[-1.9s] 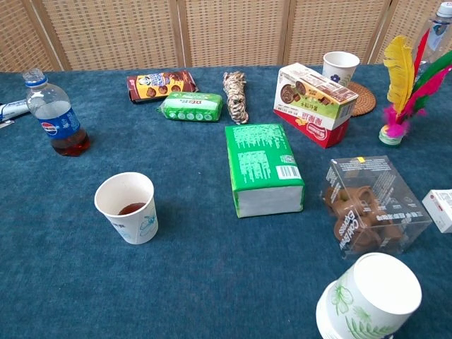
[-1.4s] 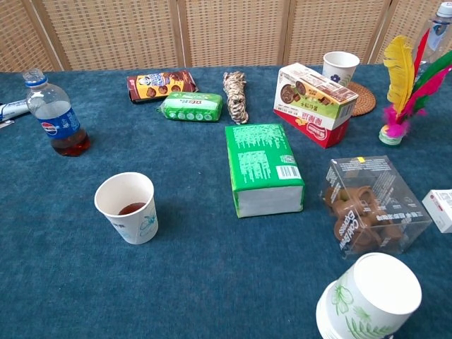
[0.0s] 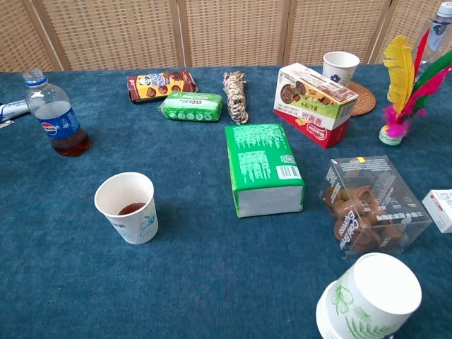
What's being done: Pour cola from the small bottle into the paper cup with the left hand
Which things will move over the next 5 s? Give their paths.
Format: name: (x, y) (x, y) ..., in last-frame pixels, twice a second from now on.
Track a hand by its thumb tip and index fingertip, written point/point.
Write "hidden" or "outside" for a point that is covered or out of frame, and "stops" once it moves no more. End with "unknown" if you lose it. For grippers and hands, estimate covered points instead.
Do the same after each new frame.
small cola bottle: (57, 116) (57, 116) (59, 116) (60, 116) (63, 114) (58, 110) (53, 104) (54, 110) (60, 118) (75, 125) (87, 134)
left robot hand: outside (22, 126)/(22, 79) (52, 126)/(47, 78) (64, 130)/(61, 85) (72, 126)/(69, 78) (68, 117)/(70, 81) (62, 113)/(74, 88) (62, 127)/(84, 100) (64, 139)/(93, 112) (78, 148)/(110, 124) (87, 156)/(121, 135)

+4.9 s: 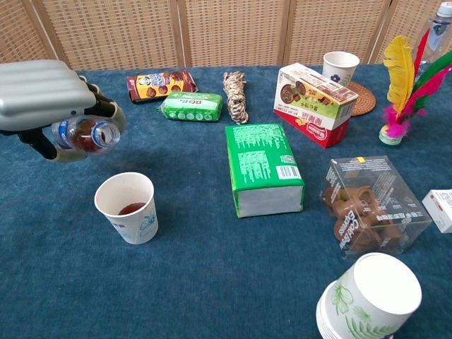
small cola bottle: (85, 133) (91, 140) (90, 145) (92, 143) (90, 141) (91, 144) (94, 141) (93, 144) (90, 143) (76, 135) (53, 106)
left robot hand: (86, 154)/(120, 133) (90, 162)/(126, 142) (82, 165)/(121, 149) (82, 160)/(123, 147) (79, 155)/(122, 144) (79, 155)/(124, 146) (81, 150)/(127, 144) (79, 153)/(126, 148) (78, 156)/(123, 147) (75, 154)/(112, 133) (64, 126)/(83, 94)

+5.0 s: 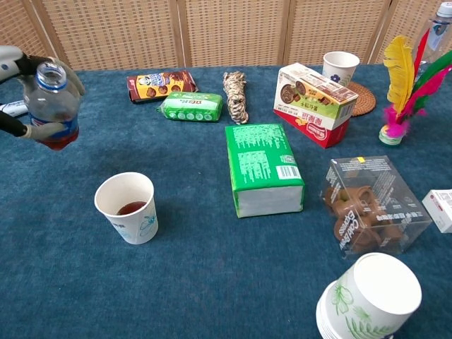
small cola bottle: (53, 106) (41, 97) (42, 100) (56, 110) (67, 120) (69, 125) (67, 125) (71, 125) stops
left robot hand: (64, 126)/(83, 94) (52, 105)/(56, 76) (52, 101)/(50, 78) (65, 110)/(64, 89) (76, 121)/(77, 99) (79, 128)/(79, 100) (76, 131)/(69, 91) (77, 131)/(68, 87) (79, 135)/(72, 89) (59, 135)/(52, 85) (25, 131)/(14, 76)

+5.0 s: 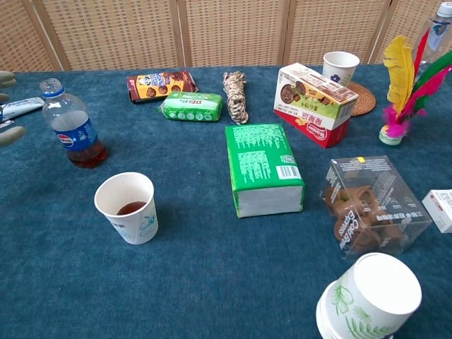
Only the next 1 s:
robot's left hand: (11, 95) outside outside

